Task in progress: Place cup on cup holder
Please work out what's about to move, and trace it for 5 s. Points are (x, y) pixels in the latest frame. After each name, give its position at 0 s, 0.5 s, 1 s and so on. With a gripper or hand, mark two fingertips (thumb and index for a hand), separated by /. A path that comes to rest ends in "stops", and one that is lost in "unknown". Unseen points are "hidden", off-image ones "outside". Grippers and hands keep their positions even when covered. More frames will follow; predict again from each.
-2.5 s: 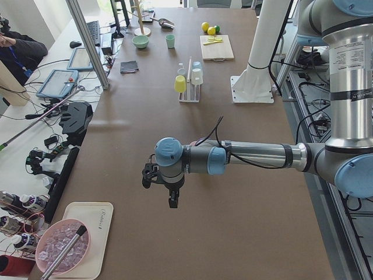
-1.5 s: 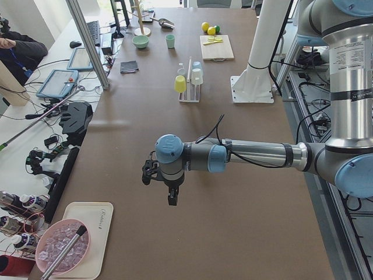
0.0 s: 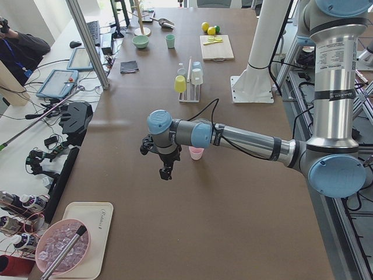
person's hand: (5, 31)/(1, 32) (4, 33)/(1, 35) (4, 35)/(1, 38) (4, 37)/(1, 40) (4, 39)/(1, 42) (4, 40)/(1, 44) (4, 41)/(1, 44) (5, 42)/(1, 45) (4, 46)/(0, 49) (3, 50)/(0, 53) (3, 50)/(0, 54)
robot's left gripper: (169, 178)/(178, 161) (167, 164)/(176, 150) (164, 145)/(177, 136) (161, 131)/(179, 127) (164, 125)/(182, 124) (179, 130)/(196, 129) (186, 134)/(203, 133) (190, 139)/(206, 138) (190, 146)/(206, 145) (190, 152)/(205, 151) (190, 156)/(205, 155)
robot's right gripper: (182, 7)/(180, 3) (180, 10)/(178, 6) (177, 15)/(175, 11) (175, 22)/(173, 18) (173, 30)/(170, 26) (173, 36)/(170, 31) (172, 38)/(169, 33) (170, 40)/(167, 35) stops

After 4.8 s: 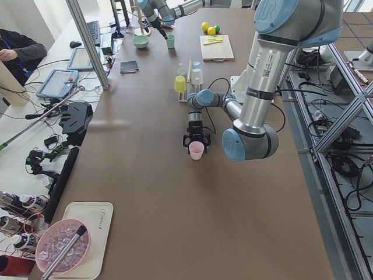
pink cup: (196, 150) (198, 151) (198, 152) (191, 150) (185, 149) (177, 144) (168, 134) (159, 124) (154, 115) (157, 108) (161, 102)
person's hand: (3, 51)/(0, 55) (3, 50)/(0, 53) (3, 48)/(0, 51) (3, 48)/(0, 51) (3, 47)/(0, 50) (3, 46)/(0, 49) (3, 46)/(0, 49) stops
robot's left gripper: (189, 155)/(205, 154) (191, 157)/(207, 157) (191, 159)/(207, 158) (190, 161)/(205, 161) (184, 159)/(197, 158) (165, 151)/(178, 152) (152, 139)/(165, 141) (146, 127)/(159, 130) (144, 117)/(156, 121) (146, 112)/(158, 115) (152, 102)/(164, 104)
robot's right gripper: (167, 39)/(163, 34) (171, 40)/(166, 35) (171, 41)/(166, 36) (172, 43)/(167, 38) (173, 43)/(166, 38) (174, 44)/(167, 40) (175, 44)/(167, 40) stops

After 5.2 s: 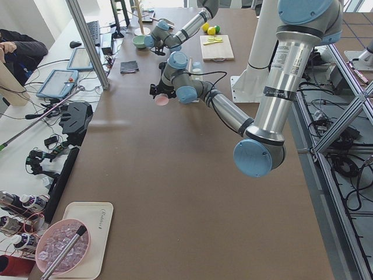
pink cup: (162, 99) hidden hidden hidden (199, 61) (198, 63) (198, 65) (197, 67) (197, 70) (196, 73) (196, 76)
green cup: hidden hidden (156, 47) (153, 47) (147, 44) (150, 45) (157, 48) (163, 51) (169, 53) (173, 56) (177, 58)
robot's left gripper: (154, 98)/(166, 100) (164, 85)/(176, 87) (187, 69)/(199, 71) (200, 61)/(211, 63) (195, 59)/(205, 61) (196, 65)/(207, 66) (193, 66)/(204, 67) (190, 68)/(200, 69) stops
robot's right gripper: (176, 43)/(169, 41) (172, 40)/(166, 38) (164, 48)/(158, 46) (156, 50)/(150, 48) (152, 46)/(145, 45) (154, 46)/(146, 45) (161, 49)/(153, 48) (166, 50)/(158, 49) (173, 52)/(164, 51) (177, 57)/(168, 54) (181, 59)/(172, 57)

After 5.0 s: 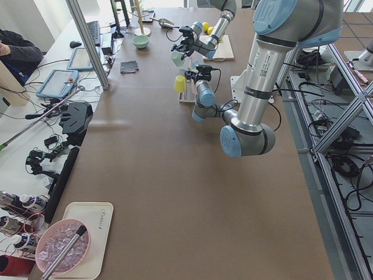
pink cup: (196, 76) hidden hidden hidden (196, 85) stops
green cup: (177, 58) (178, 59) (180, 60) (180, 62) (180, 67) stops
person's hand: (2, 45)/(0, 49) (2, 45)/(0, 49) (2, 44)/(0, 48) (2, 44)/(0, 48) (2, 44)/(0, 47) (2, 42)/(0, 46) (3, 40)/(0, 43) (3, 38)/(0, 40) (4, 36)/(0, 38) stops
robot's left gripper: (189, 69)/(202, 70) (188, 69)/(202, 70) (182, 71)/(196, 72) (166, 86)/(180, 85) (161, 111)/(174, 108) (155, 129)/(168, 127) (151, 136)/(164, 132) (143, 149)/(155, 141) (141, 180)/(149, 163) (158, 209)/(164, 188) (167, 212)/(170, 190)
robot's right gripper: (181, 59)/(172, 57) (183, 59)/(174, 58) (185, 61)/(176, 60) (185, 60)/(176, 58) (186, 60)/(176, 59) (188, 57)/(175, 56) (184, 50)/(172, 50) (178, 49)/(169, 47) (177, 45)/(171, 41) (177, 38)/(174, 33) (179, 30)/(178, 25)

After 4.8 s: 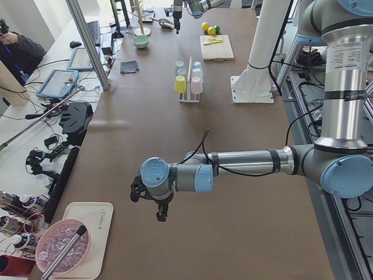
person's hand: (5, 33)/(1, 35) (6, 37)/(1, 40) (6, 40)/(1, 44) stops
robot's left gripper: (165, 215)/(168, 193) (167, 208)/(170, 187) (167, 203)/(170, 182) (169, 205)/(172, 183) (169, 205)/(172, 184) (169, 205)/(172, 184) (169, 206)/(172, 184) (169, 205)/(172, 184) (169, 205)/(172, 184) (168, 206)/(171, 184) (165, 205)/(169, 183)
robot's right gripper: (178, 34)/(176, 29) (180, 25)/(180, 19) (182, 16)/(184, 11) (183, 11)/(185, 6) (183, 9)/(184, 4) (183, 7)/(184, 2) (183, 4)/outside stops

